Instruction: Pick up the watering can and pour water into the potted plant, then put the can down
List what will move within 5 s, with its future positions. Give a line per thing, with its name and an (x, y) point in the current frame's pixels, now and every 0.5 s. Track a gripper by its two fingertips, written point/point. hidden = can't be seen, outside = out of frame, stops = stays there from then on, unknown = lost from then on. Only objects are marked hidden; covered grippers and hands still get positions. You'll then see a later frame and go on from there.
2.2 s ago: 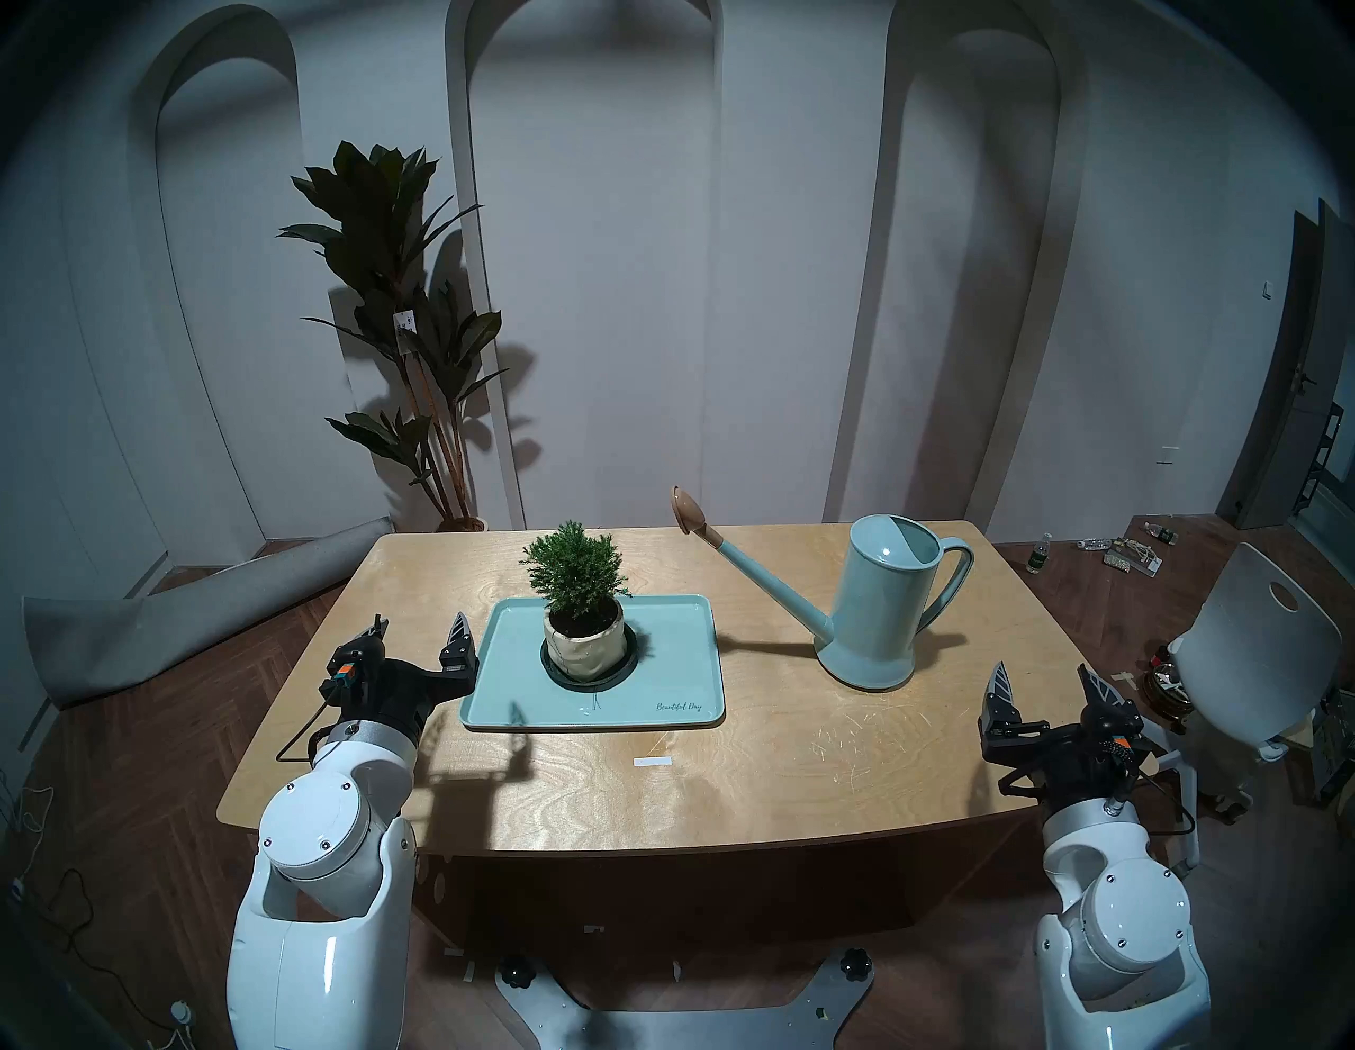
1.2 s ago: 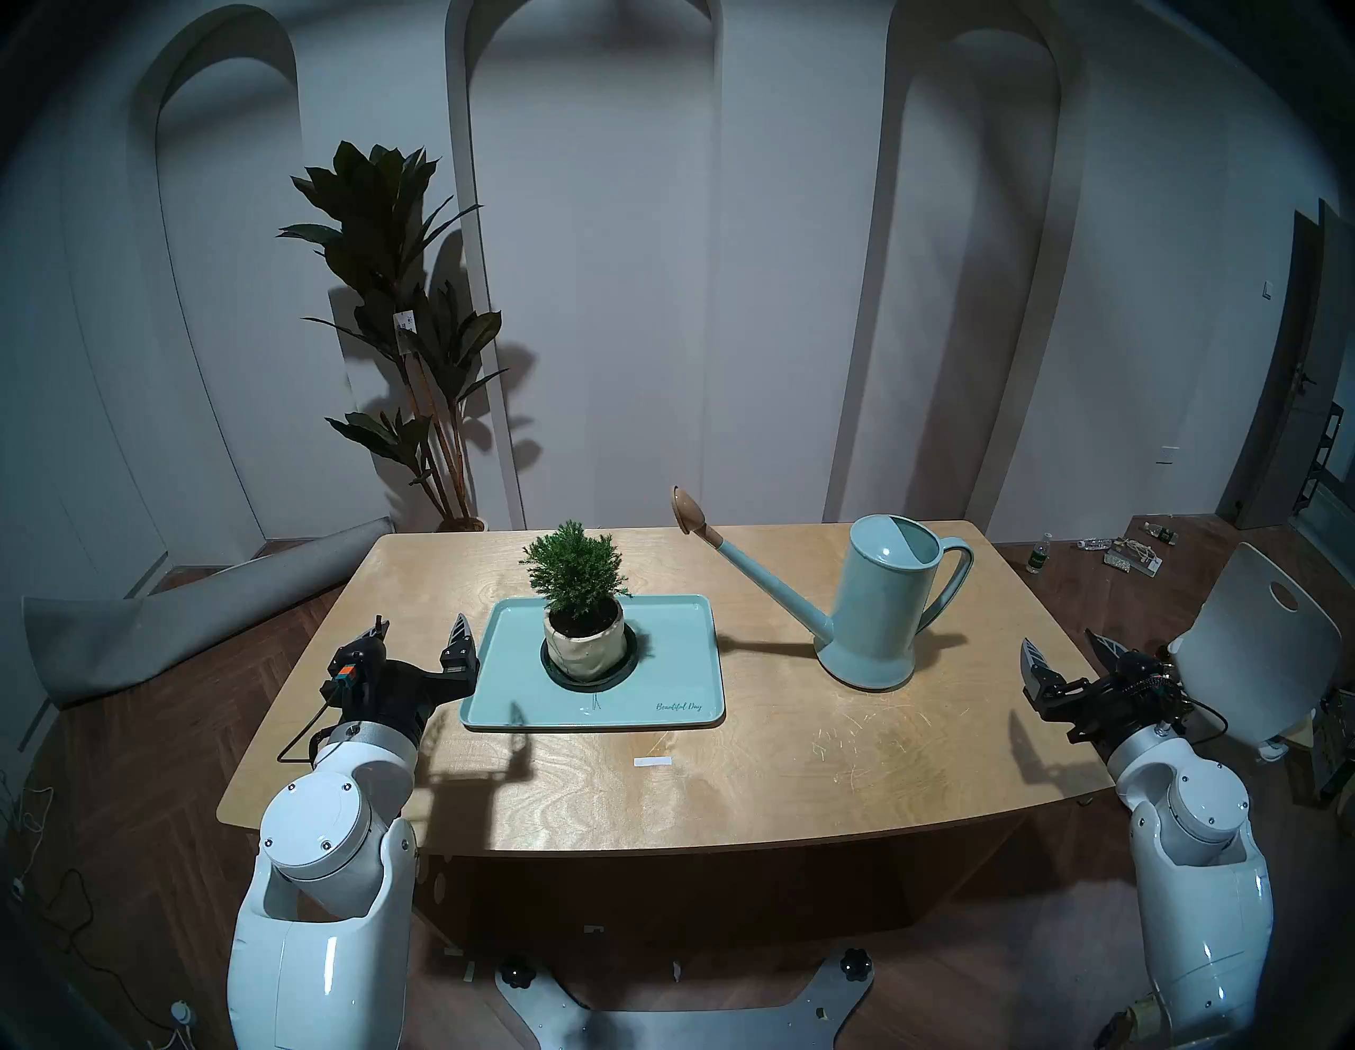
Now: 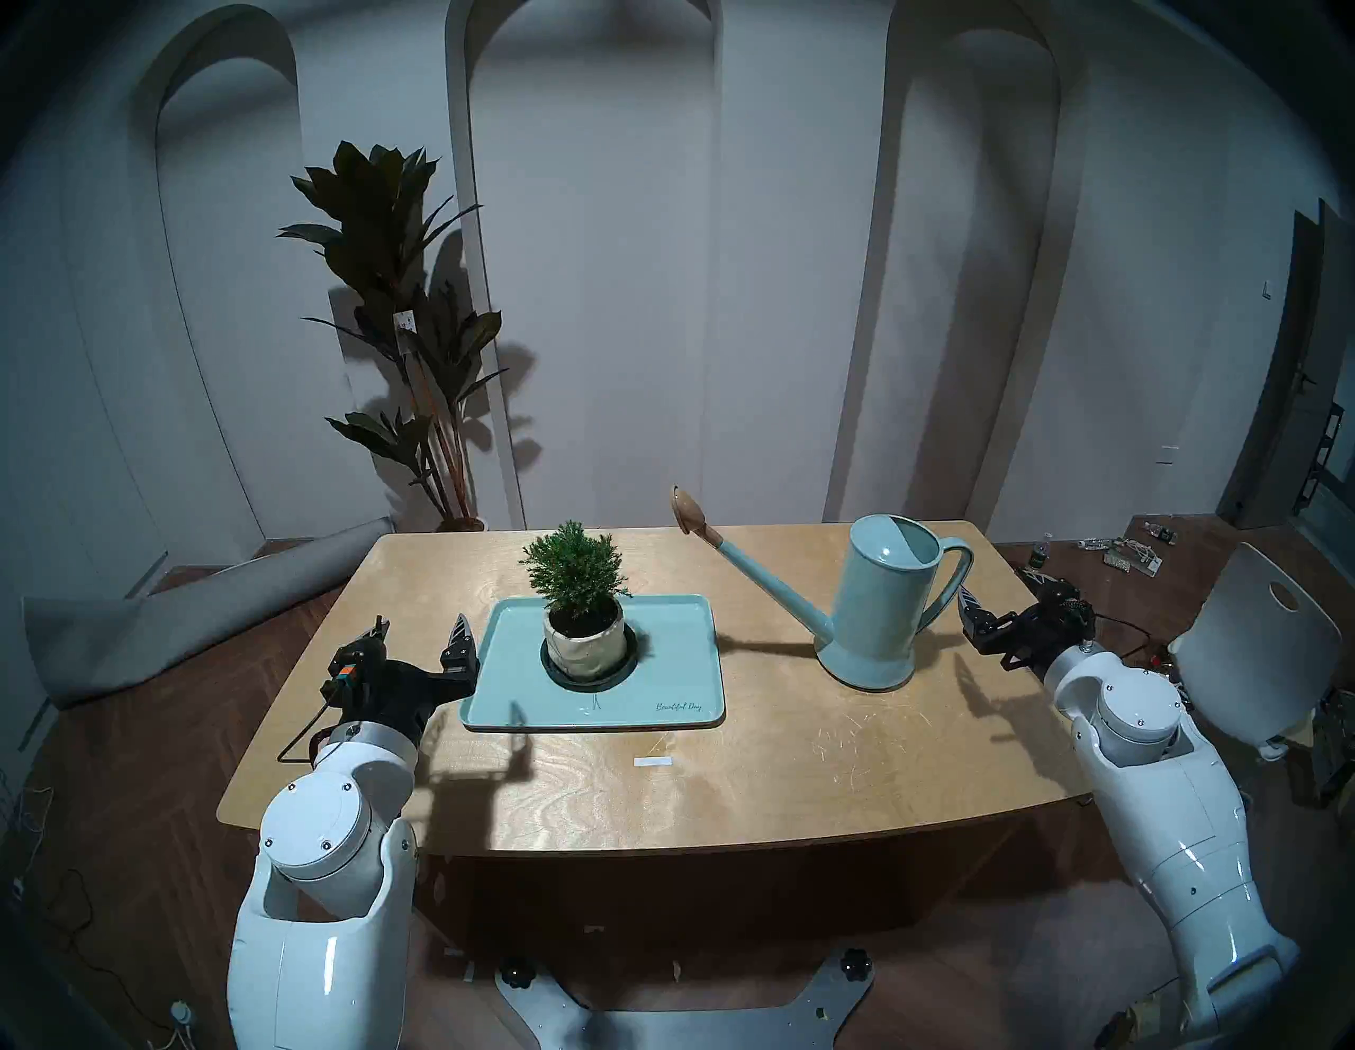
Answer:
light blue watering can: (864, 595) (862, 594) (855, 593) (851, 590) (847, 586) (836, 589) (821, 593) (824, 589) (823, 583) (828, 558) (856, 512)
robot's right gripper: (1001, 566)/(949, 583) (977, 547)/(925, 564) (961, 543)/(911, 558) (912, 541)/(909, 542) (922, 536)/(920, 537) (914, 539)/(911, 539) (896, 541)/(894, 541) (900, 521)/(898, 521) (898, 513)/(896, 512) (905, 485)/(902, 483) (947, 427)/(943, 426)

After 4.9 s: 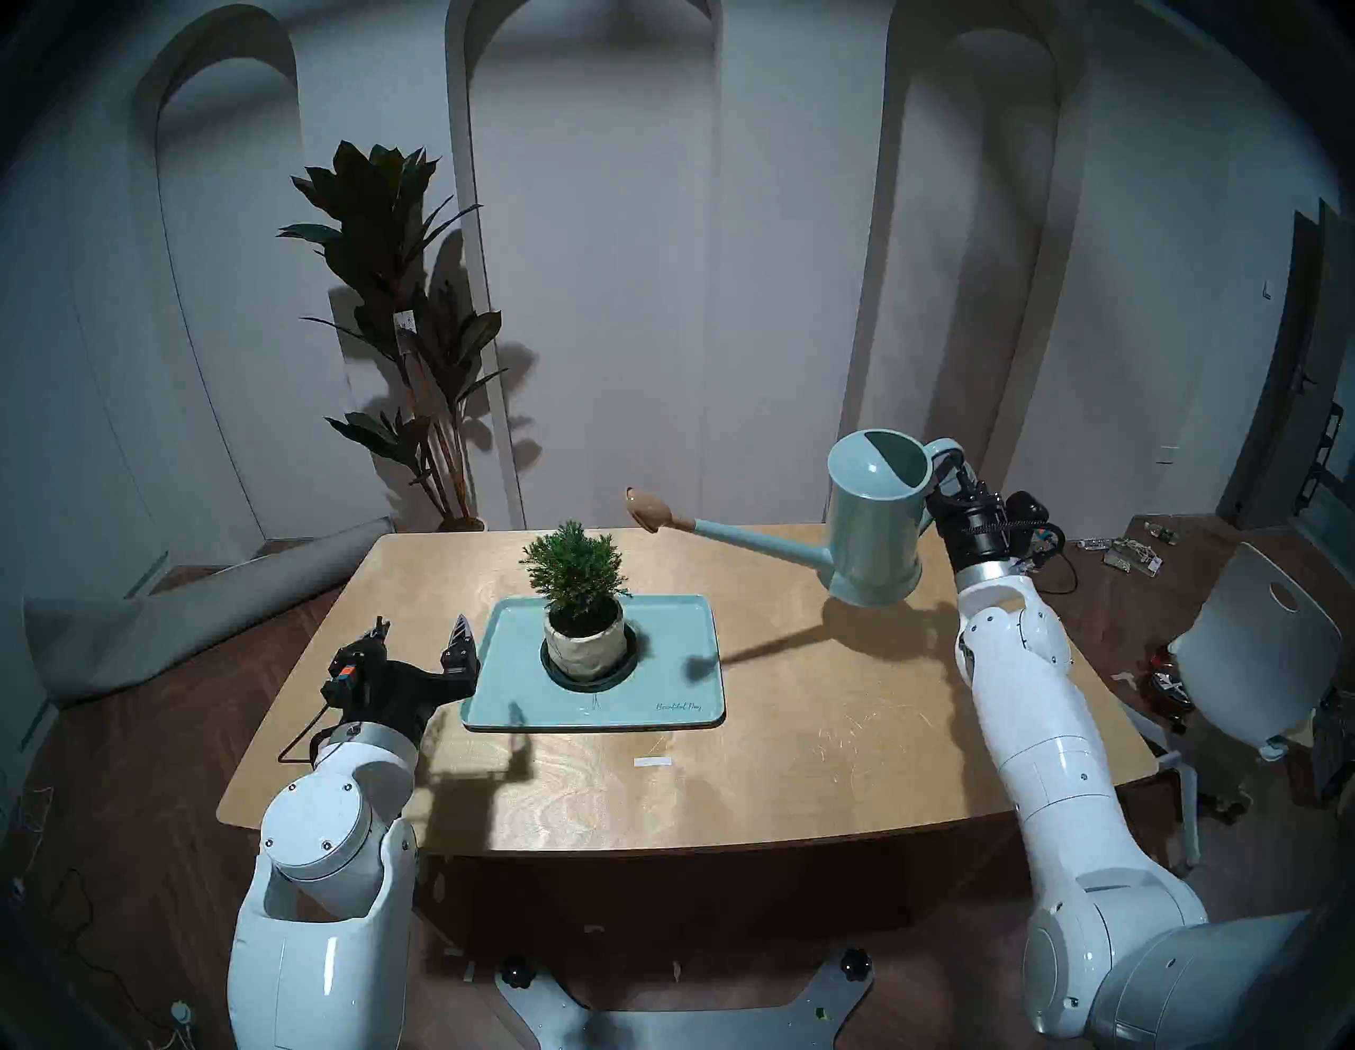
light blue watering can: (853, 519) (867, 483) (853, 468) (852, 452) (851, 434) (848, 416) (836, 399) (826, 386) (819, 379) (805, 371) (794, 360)
robot's right gripper: (939, 438)/(936, 437) (958, 395)/(954, 393) (924, 376)/(920, 375) (920, 351)/(916, 351) (908, 331)/(903, 331) (904, 309)/(899, 310) (885, 285)/(879, 286) (876, 265)/(872, 266) (858, 258)/(854, 260) (843, 251)/(839, 253) (825, 242)/(821, 244)

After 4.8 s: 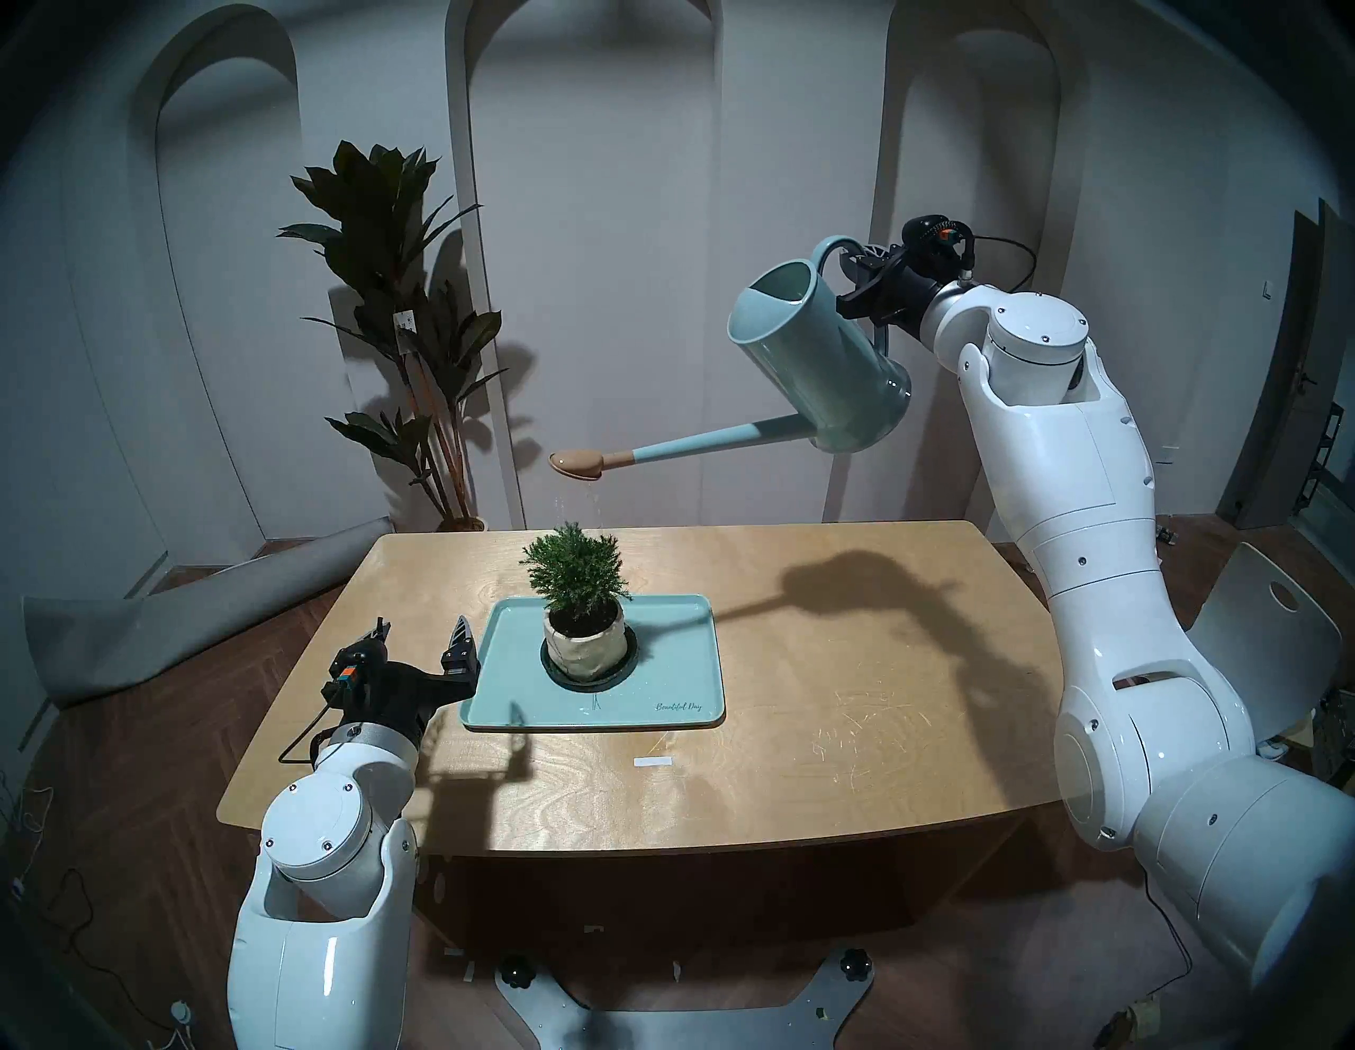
light blue watering can: (796, 366) (790, 350) (811, 329) (841, 354) (838, 411) (845, 445) (849, 485) (855, 516) (864, 545) (868, 569) (879, 589)
robot's right gripper: (834, 245)/(829, 247) (825, 230)/(821, 231) (860, 192)/(856, 193) (918, 239)/(915, 239) (921, 312)/(917, 311) (932, 360)/(929, 359) (933, 411)/(931, 409) (938, 451)/(936, 450) (947, 486)/(944, 484) (957, 515)/(955, 513) (970, 546)/(967, 544)

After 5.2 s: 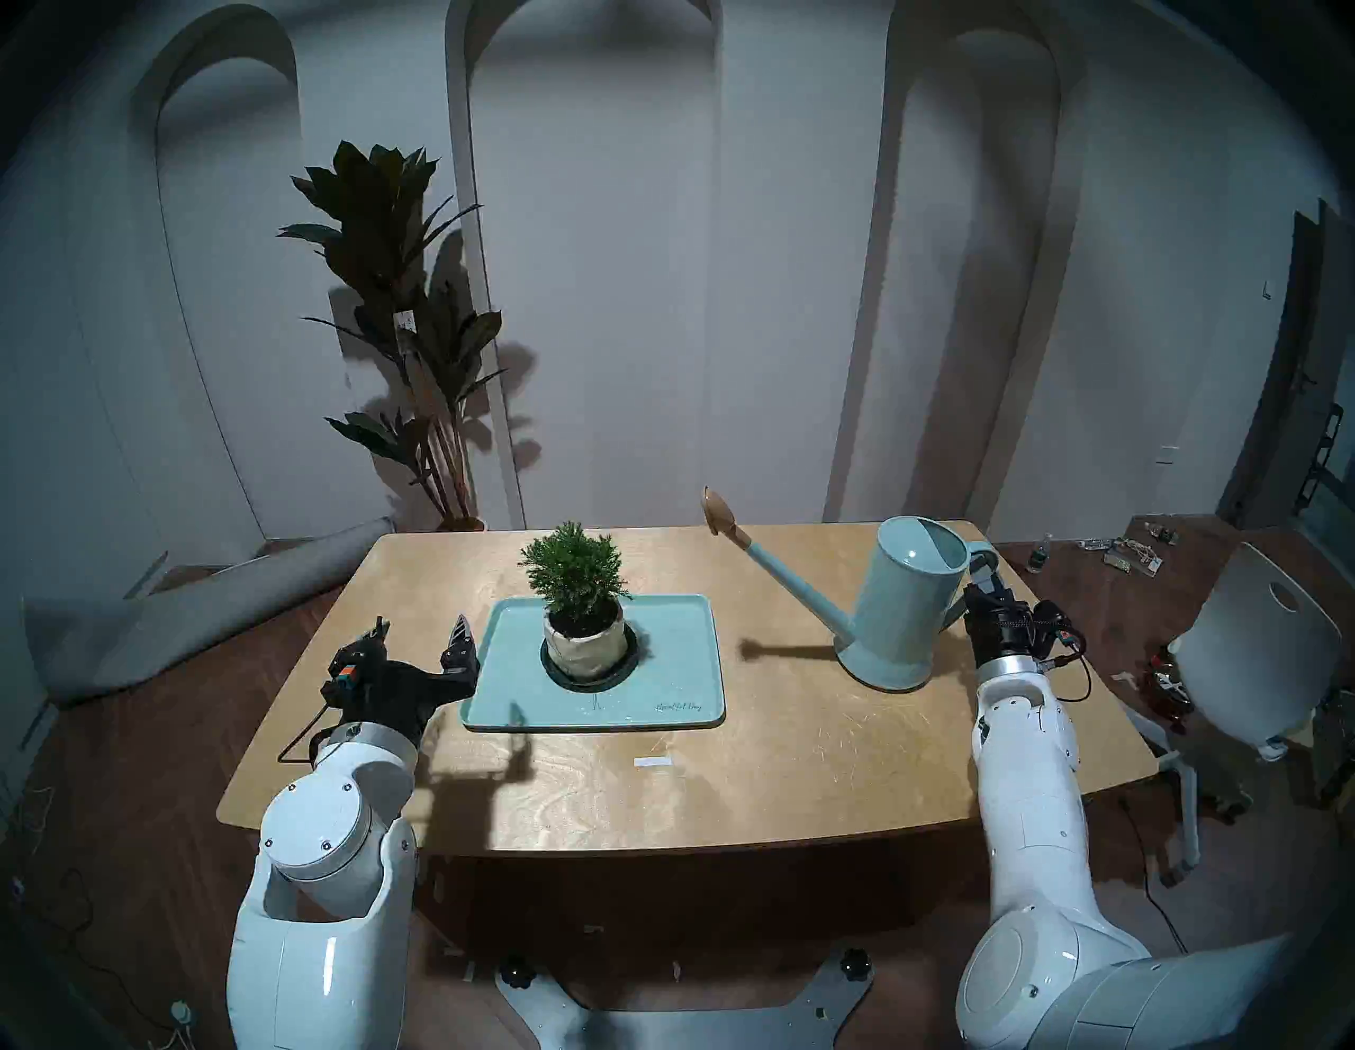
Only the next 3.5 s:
robot's right gripper: (972, 549)/(969, 546) (960, 542)/(958, 539) (958, 540)/(954, 537) (958, 567)/(927, 548) (949, 595)/(919, 580) (968, 617)/(932, 602) (1037, 569)/(986, 557) (1033, 490)/(972, 496)

